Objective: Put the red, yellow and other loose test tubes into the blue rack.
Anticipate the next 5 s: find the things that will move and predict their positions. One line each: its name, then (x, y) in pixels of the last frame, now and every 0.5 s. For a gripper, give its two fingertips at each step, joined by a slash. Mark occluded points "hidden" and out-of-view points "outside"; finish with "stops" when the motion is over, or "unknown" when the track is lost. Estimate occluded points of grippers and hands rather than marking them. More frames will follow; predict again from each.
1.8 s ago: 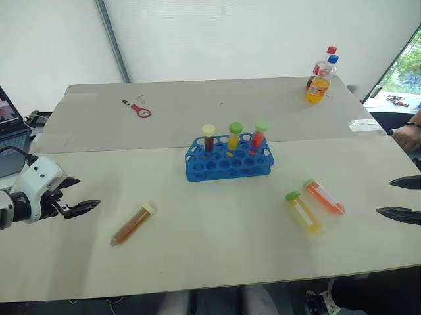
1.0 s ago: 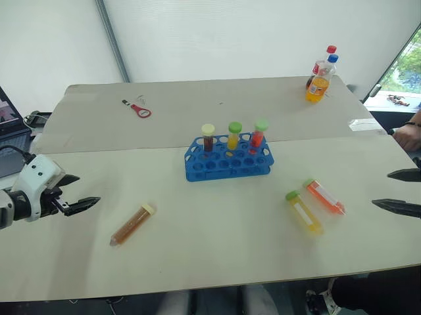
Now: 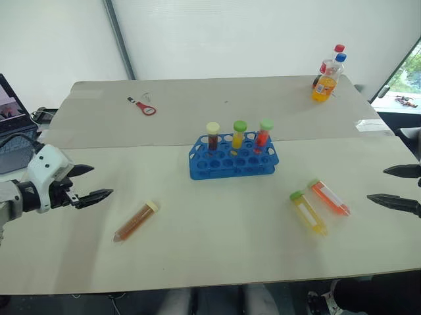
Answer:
red test tube with green cap: (328, 197) (328, 197) (329, 196) (331, 191) (302, 157) (275, 139) (265, 140) (262, 142) (265, 150) stops
left gripper: (94, 168)/(114, 190) (196, 172)/(201, 209) (228, 181)/(228, 222) (241, 187)/(239, 228) (226, 171)/(233, 205) (219, 160)/(230, 190) (222, 163)/(233, 193) (219, 159)/(232, 188) (218, 164)/(229, 196) (226, 182)/(229, 217) (232, 192)/(233, 230)
right gripper: (383, 171)/(366, 196) (360, 171)/(341, 191) (334, 167)/(324, 195) (322, 174)/(317, 191) (301, 148)/(290, 153) (281, 129)/(266, 133) (271, 130)/(257, 135) (270, 133)/(255, 136) (295, 151)/(271, 161) (311, 181)/(292, 200) (307, 191)/(298, 213)

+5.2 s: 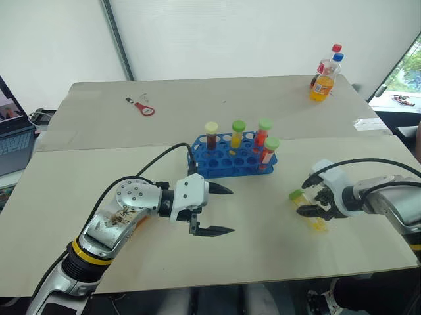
yellow test tube with green cap: (309, 211) (299, 203) (239, 144) (235, 142) (232, 143) (232, 146) (232, 156) (234, 156) (237, 156) (239, 156) (241, 156)
brown test tube with cream cap: (134, 224) (134, 224) (134, 224) (134, 224) (130, 225) (128, 226) (128, 226) (128, 226) (133, 223) (160, 194) (194, 157)
left gripper: (234, 193)/(235, 230) (209, 179)/(218, 211) (185, 171)/(199, 198) (189, 165)/(204, 192) (193, 162)/(208, 188) (189, 160)/(204, 185) (157, 163)/(172, 188) (139, 193)/(155, 213) (131, 214)/(149, 234) (160, 186)/(174, 202) (194, 150)/(202, 161)
right gripper: (302, 187)/(296, 210) (297, 192)/(285, 202) (245, 133)/(228, 138) (241, 132)/(226, 135) (239, 135)/(224, 137) (240, 141)/(225, 144) (253, 162)/(233, 177) (234, 184)/(227, 211) (235, 191)/(230, 219) (246, 191)/(240, 220) (257, 188)/(250, 216)

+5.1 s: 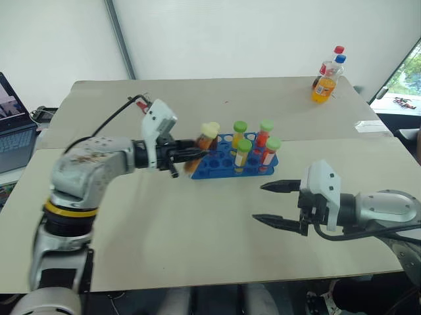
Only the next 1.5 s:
brown test tube with cream cap: (201, 150) (218, 142) (224, 144) (221, 150)
left gripper: (201, 143)/(208, 153) (216, 135)/(227, 142) (220, 138)/(232, 144) (216, 145)/(234, 155)
right gripper: (260, 187)/(252, 215) (274, 174)/(259, 197) (276, 178)/(261, 200) (283, 168)/(265, 189)

